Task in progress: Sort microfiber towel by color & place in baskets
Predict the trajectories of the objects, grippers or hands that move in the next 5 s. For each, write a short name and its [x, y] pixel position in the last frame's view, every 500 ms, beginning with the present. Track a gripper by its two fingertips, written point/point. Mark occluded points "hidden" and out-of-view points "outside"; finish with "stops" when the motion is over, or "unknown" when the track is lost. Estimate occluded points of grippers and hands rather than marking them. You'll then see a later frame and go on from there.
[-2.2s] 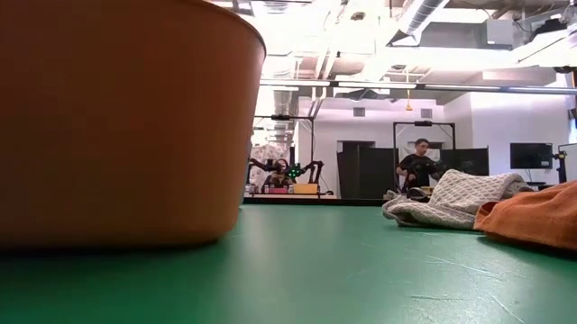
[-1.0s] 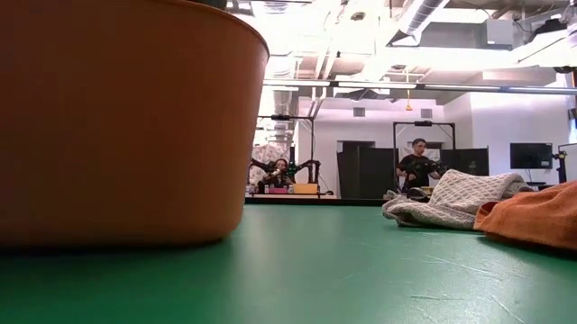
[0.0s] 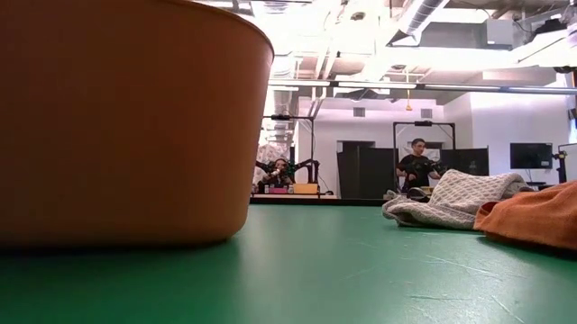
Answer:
gray waffle towel: [458, 201] [458, 201] [458, 201] [458, 201] [458, 201] [458, 201] [455, 205] [395, 98] [355, 28] [350, 13] [360, 6]
left gripper: outside outside outside outside [194, 36]/[185, 36] [236, 31]/[225, 31] outside outside outside outside outside
right gripper: outside outside outside outside [448, 13]/[455, 7] [492, 163]/[499, 160] [489, 205]/[496, 207] [415, 80]/[423, 82] [371, 5]/[379, 7] outside outside

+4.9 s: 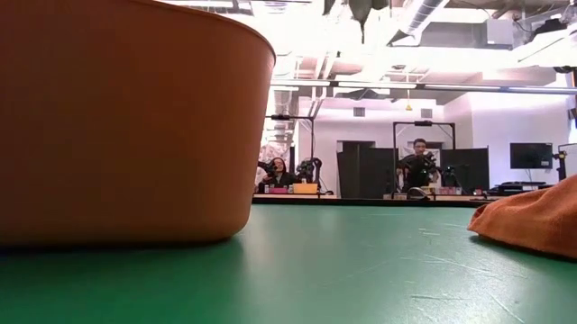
orange plastic basket: [129, 121] [129, 121] [129, 121] [129, 121] [129, 121] [114, 122] stops
gray waffle towel: [360, 6] hidden [200, 18] hidden hidden hidden [167, 34] stops
orange towel: [536, 220] [536, 220] [536, 220] [536, 220] [536, 220] [536, 220] [536, 220] [536, 220] [526, 212] [505, 121] [343, 58]
left gripper: outside outside outside outside [149, 112]/[158, 112] [135, 59]/[162, 59] outside outside outside outside outside
right gripper: outside outside [459, 42]/[463, 11] [467, 42]/[470, 9] [481, 41]/[483, 7] [508, 66]/[518, 29] outside outside outside [500, 76]/[509, 72] outside

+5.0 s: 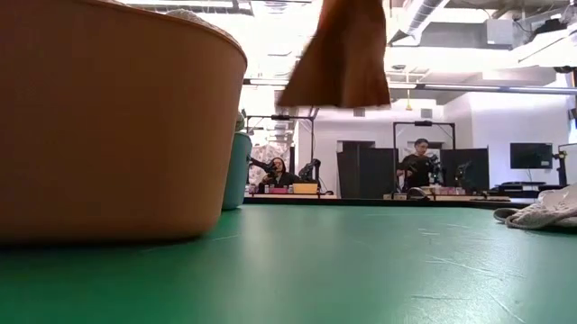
orange towel: [343, 58] [323, 20] [297, 25] [233, 38] hidden hidden hidden hidden hidden hidden hidden
left gripper: outside outside outside [239, 33]/[237, 30] [193, 96]/[203, 96] [187, 101]/[206, 101] [185, 100]/[207, 100] [185, 95]/[207, 95] [185, 90]/[207, 90] [208, 48]/[210, 51] [222, 21]/[212, 23]
right gripper: outside outside outside outside outside outside outside outside [425, 23]/[424, 2] [514, 124]/[519, 110] [572, 191]/[575, 185]

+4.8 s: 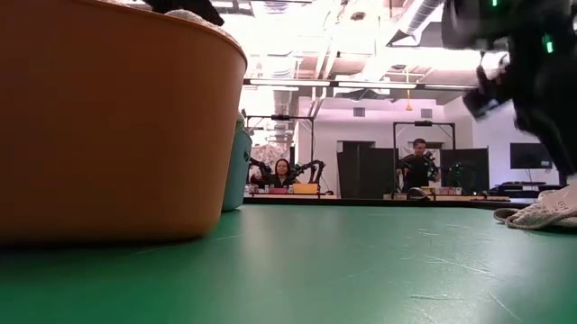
gray towel with tag: [546, 212] [550, 210] [458, 139] [367, 68] [312, 25] hidden [145, 8] [146, 17] [130, 20] [114, 24] [108, 25]
left gripper: [223, 23]/[212, 27] [220, 16]/[212, 16] outside outside outside outside outside [151, 31]/[161, 31] [139, 29]/[154, 29] [127, 28]/[147, 28] [101, 27]/[127, 24]
right gripper: [568, 184]/[575, 176] [575, 200]/[575, 198] outside outside outside outside [450, 30]/[456, 15] [458, 62]/[459, 41] [455, 93]/[458, 80] [452, 124]/[456, 119] [450, 170]/[455, 169]

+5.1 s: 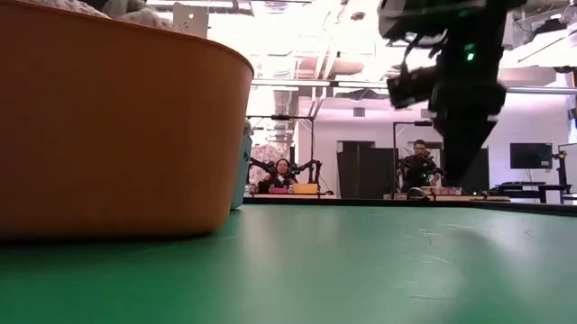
orange plastic basket: [116, 128] [116, 128] [116, 128] [116, 128] [116, 128] [114, 129] [112, 131] [111, 130] [106, 128] [106, 126] [90, 123]
gray towel with tag: [108, 25] [108, 25] [108, 27] [105, 33] hidden hidden [107, 39] [109, 41] [126, 27] hidden hidden
left gripper: [95, 27]/[122, 22] outside outside [122, 76]/[135, 76] [118, 109]/[132, 109] [126, 88]/[140, 88] [128, 69]/[142, 69] [104, 99]/[118, 99] [119, 52]/[133, 52] [117, 97]/[131, 97] [81, 94]/[95, 94]
right gripper: [450, 182]/[454, 181] [409, 185]/[415, 184] outside outside outside outside outside outside outside outside outside

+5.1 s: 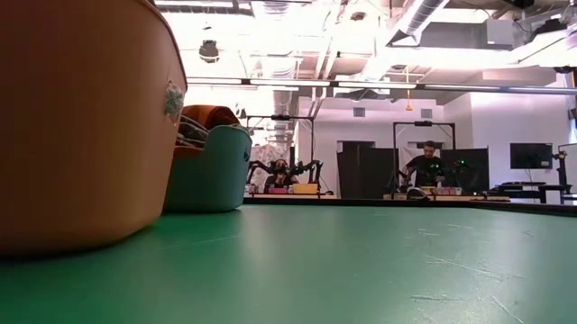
left gripper: [72, 90]/[86, 90] outside outside [185, 61]/[171, 76] [185, 61]/[171, 81] [189, 62]/[183, 86] [194, 62]/[194, 92] [186, 61]/[189, 89] stops
right gripper: outside outside outside outside outside outside [472, 14]/[487, 0] [467, 40]/[474, 27] [476, 2]/[488, 0] [478, 0]/[491, 0] outside

